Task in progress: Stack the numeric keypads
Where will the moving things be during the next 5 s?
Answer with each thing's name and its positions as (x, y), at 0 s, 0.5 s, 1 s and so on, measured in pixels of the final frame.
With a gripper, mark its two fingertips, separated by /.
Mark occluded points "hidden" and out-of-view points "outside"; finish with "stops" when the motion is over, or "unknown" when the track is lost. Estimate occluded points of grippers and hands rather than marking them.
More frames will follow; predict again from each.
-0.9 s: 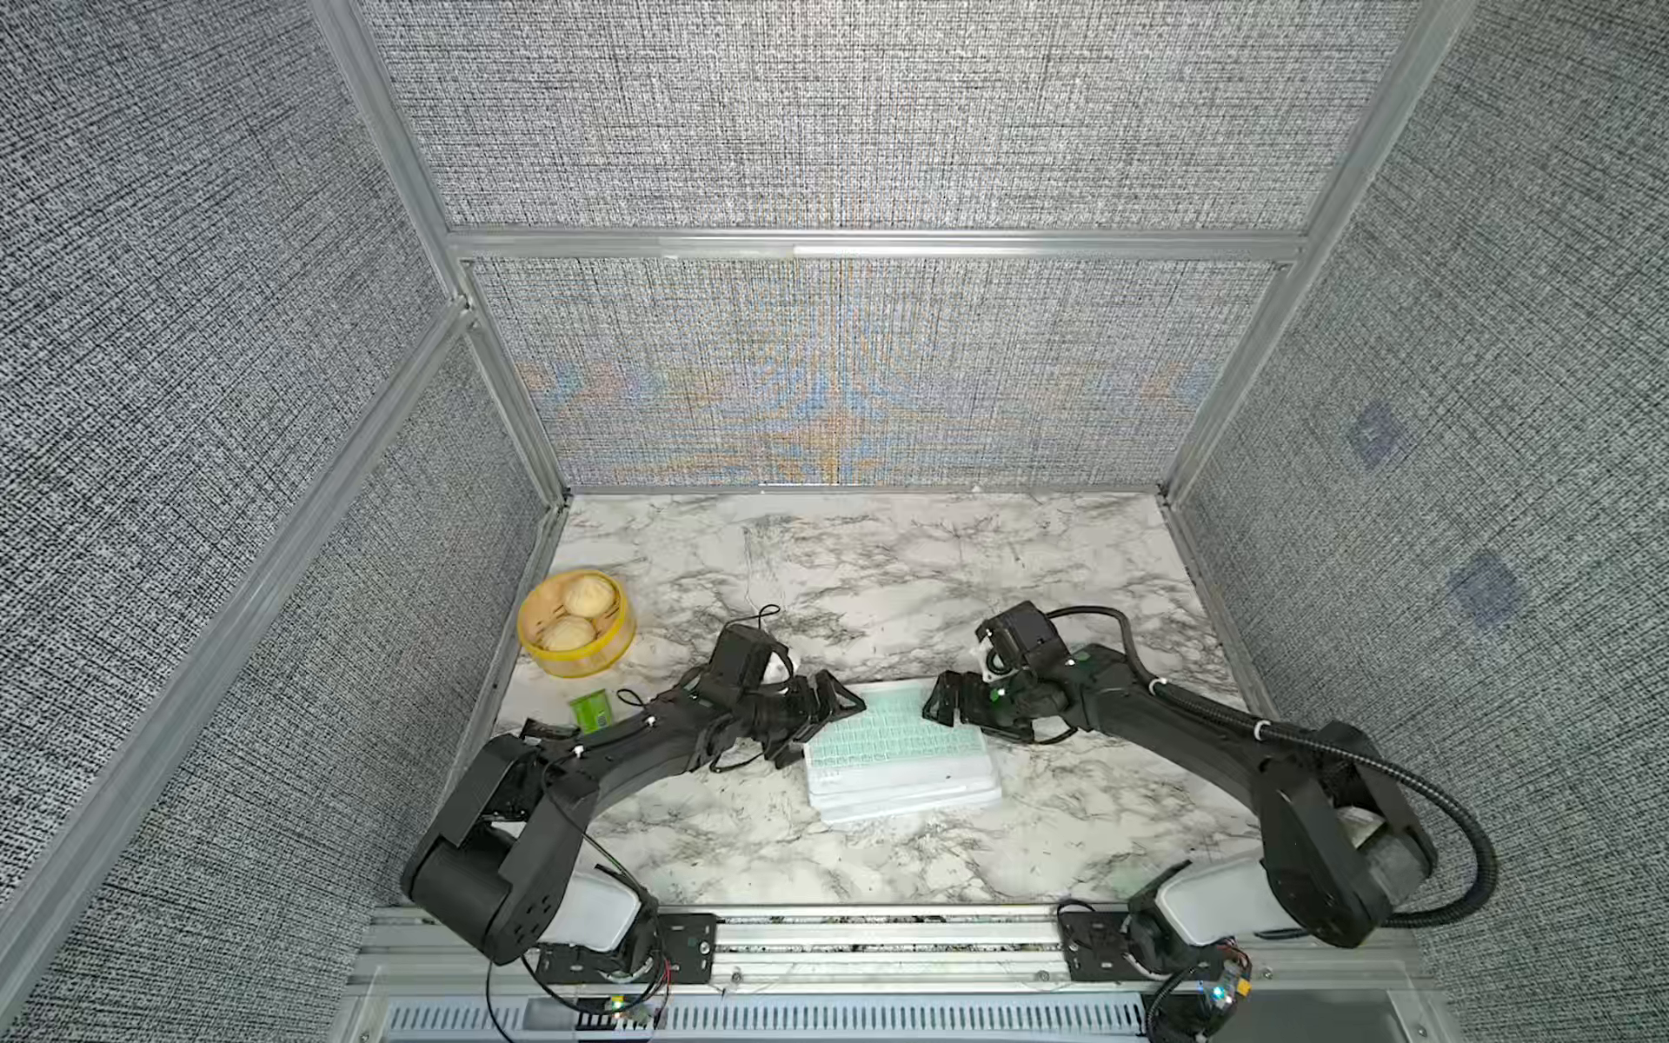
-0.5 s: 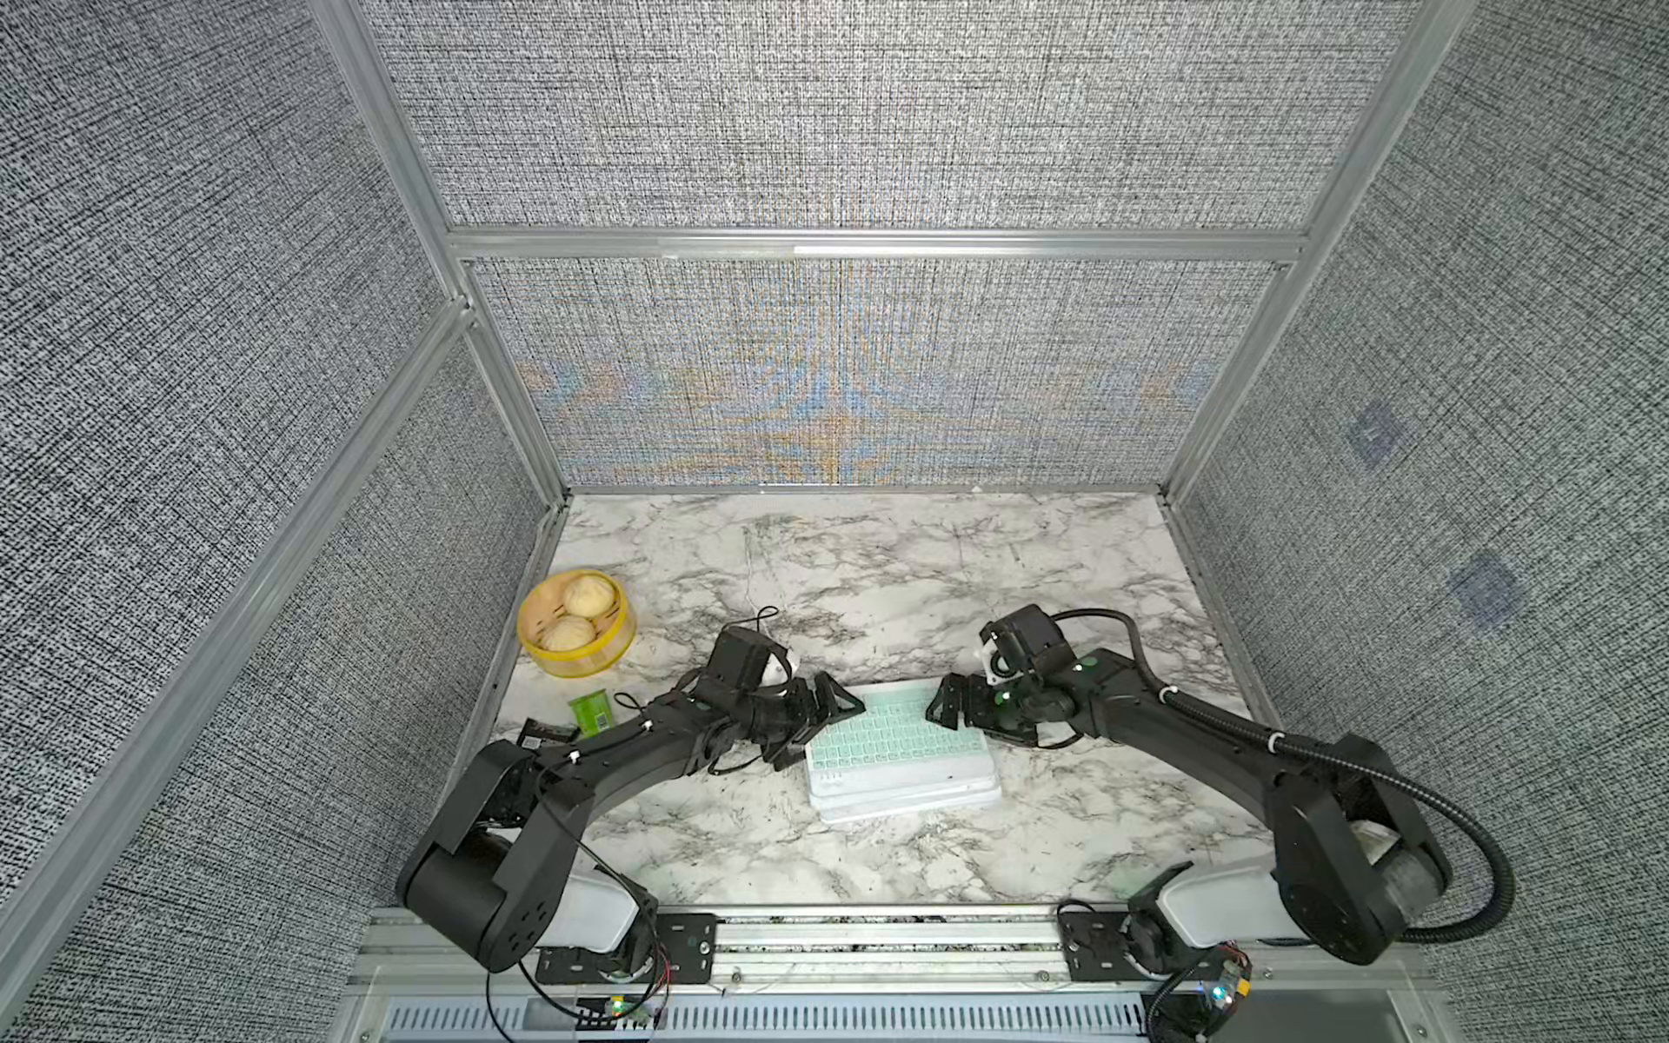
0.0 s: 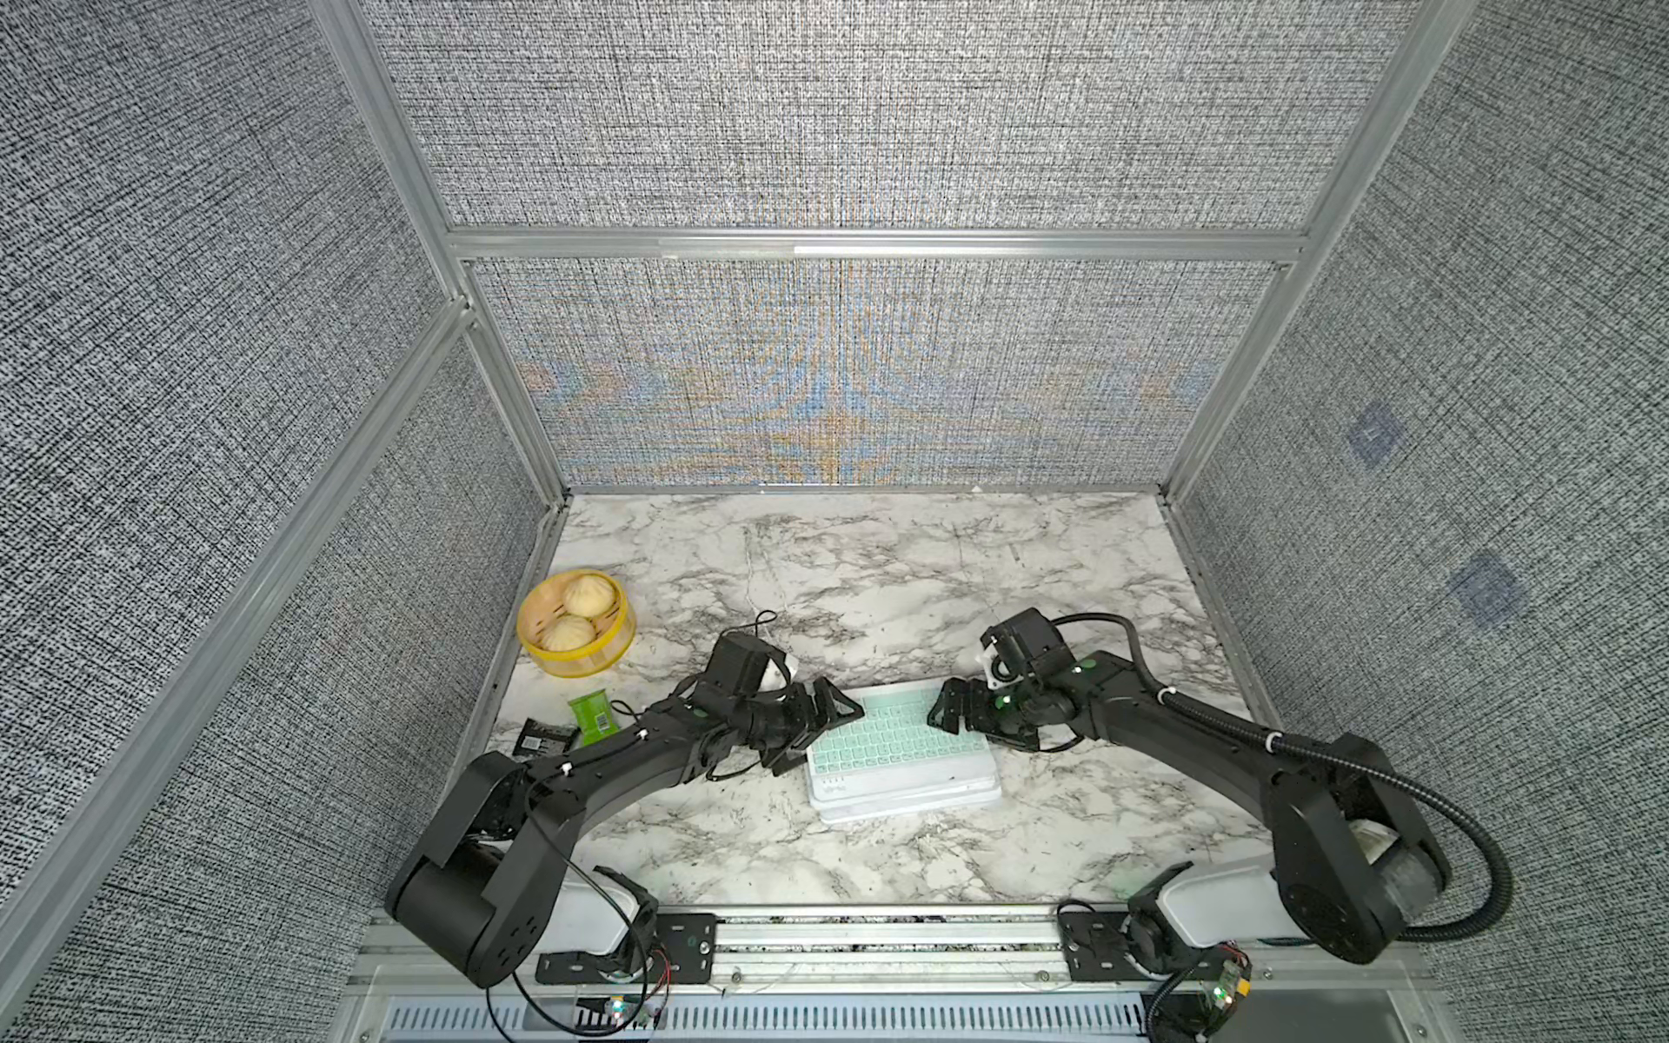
left gripper: (861, 712)/(811, 756) (850, 717)/(803, 761) (846, 720)/(795, 763) (842, 722)/(788, 764) (848, 730)/(793, 772) (868, 727)/(808, 767) (859, 720)/(797, 755) (814, 700)/(752, 730) (737, 669)/(674, 689) (660, 638)/(597, 649) (660, 633)/(595, 644)
right gripper: (928, 720)/(986, 743) (926, 722)/(986, 743) (930, 724)/(988, 746) (934, 725)/(991, 748) (931, 730)/(991, 751) (928, 741)/(988, 759) (936, 729)/(996, 751) (959, 706)/(1017, 729) (996, 671)/(1050, 691) (1033, 636)/(1083, 654) (1030, 646)/(1096, 655)

